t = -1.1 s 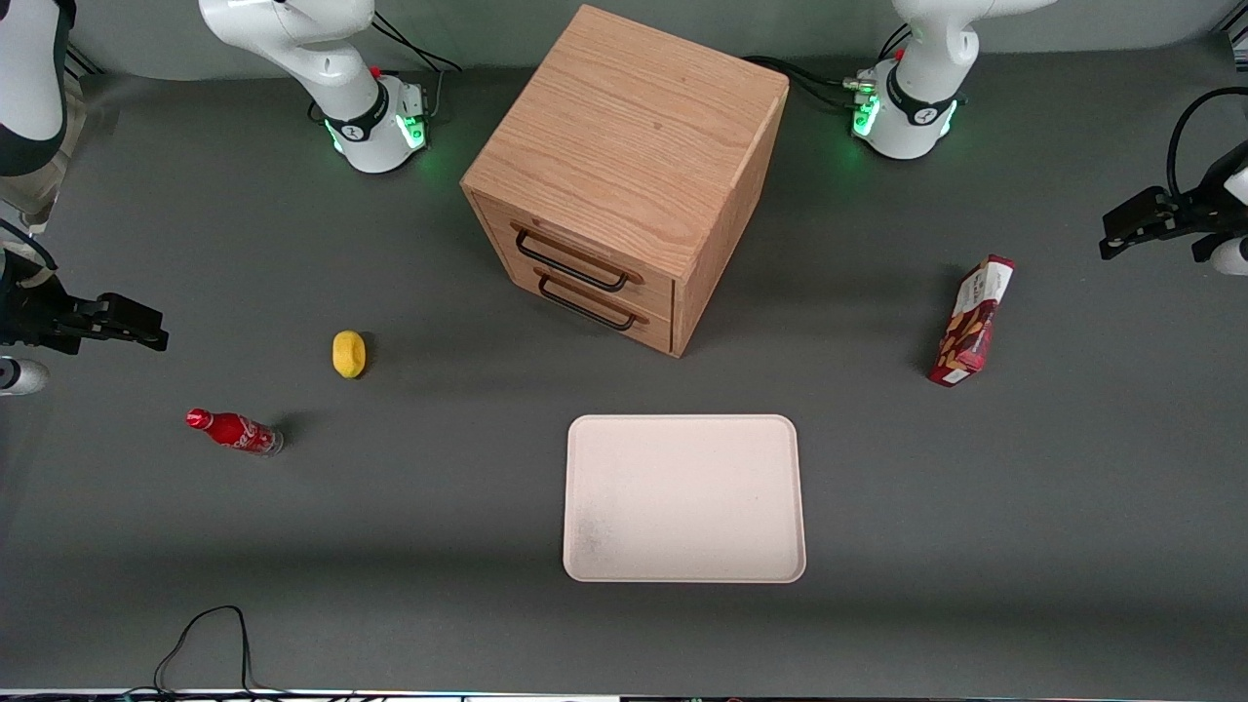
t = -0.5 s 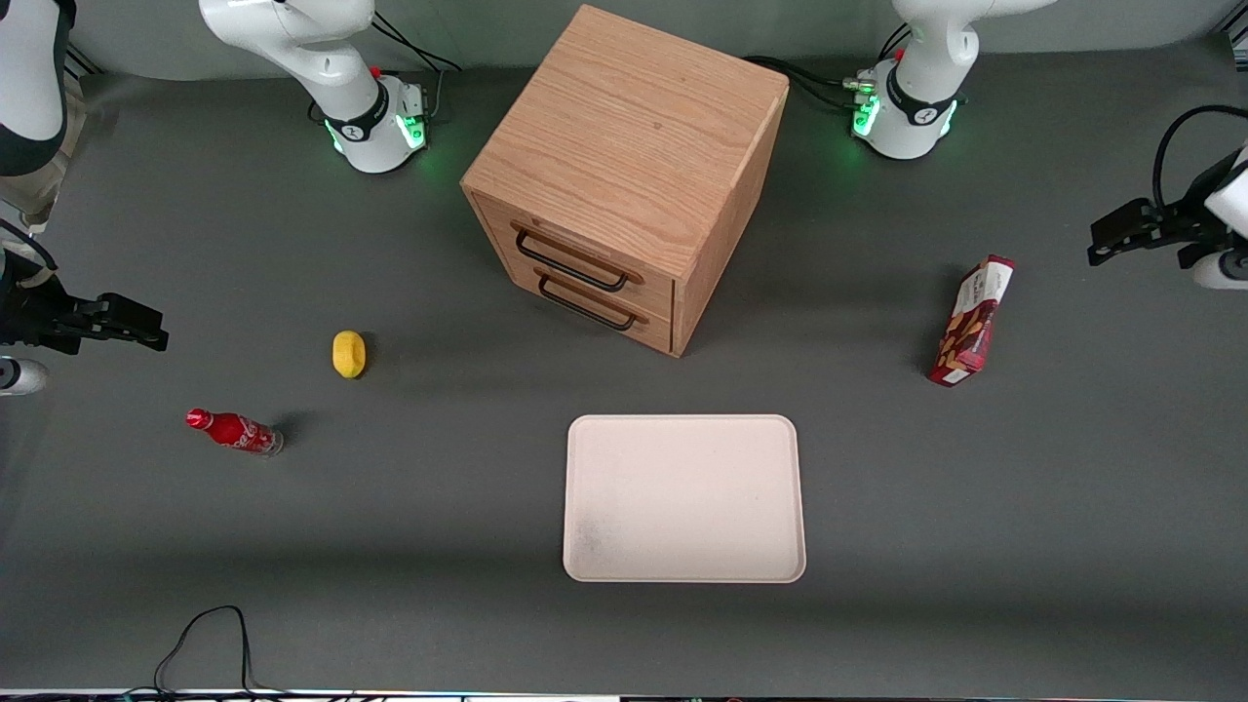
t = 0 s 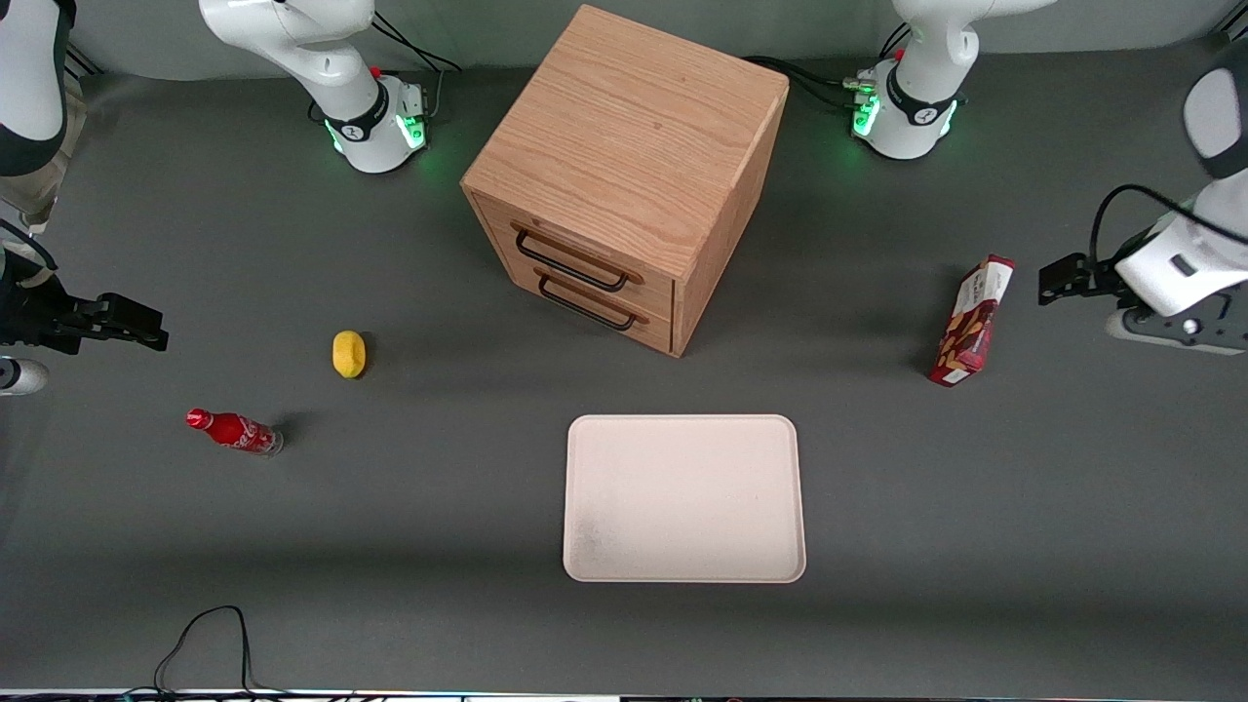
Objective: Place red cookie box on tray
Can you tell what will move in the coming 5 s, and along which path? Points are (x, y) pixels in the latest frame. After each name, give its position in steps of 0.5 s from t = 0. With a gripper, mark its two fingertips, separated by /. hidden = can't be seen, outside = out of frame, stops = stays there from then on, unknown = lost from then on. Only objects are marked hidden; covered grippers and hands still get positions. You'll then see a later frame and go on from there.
red cookie box: (971, 322) (971, 322) (971, 322) (971, 322) (971, 322) (977, 323) (1018, 321) (1063, 320) (968, 376) (879, 425) (814, 463)
gripper: (1042, 300)/(1114, 310) (988, 322)/(1049, 338) (955, 319)/(1009, 336) (943, 320)/(994, 338) (955, 324)/(984, 334) (968, 331)/(973, 333) (1009, 329)/(1013, 330) (1068, 333)/(1073, 334) (984, 383)/(989, 384) (810, 467)/(815, 467) (769, 492)/(773, 492)

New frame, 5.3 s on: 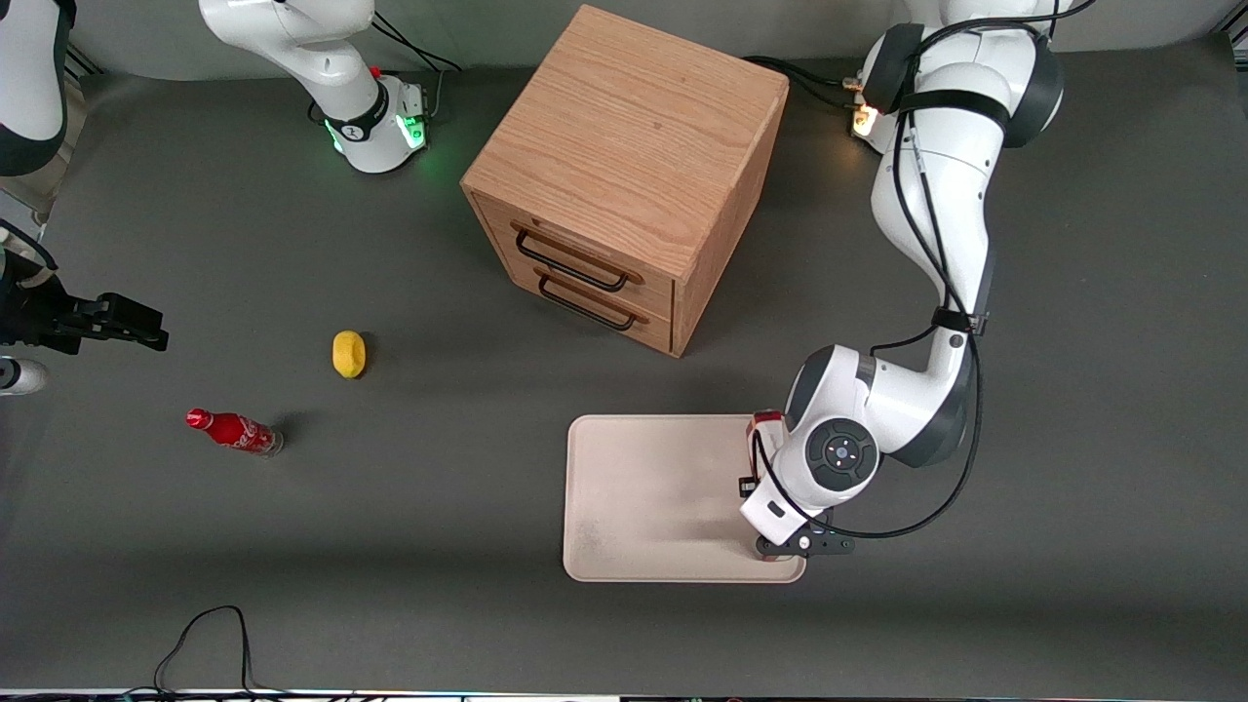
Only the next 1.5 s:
gripper: (769, 493)/(781, 493) (760, 495)/(817, 493) (925, 429)/(993, 429) (1049, 323)/(1120, 317)

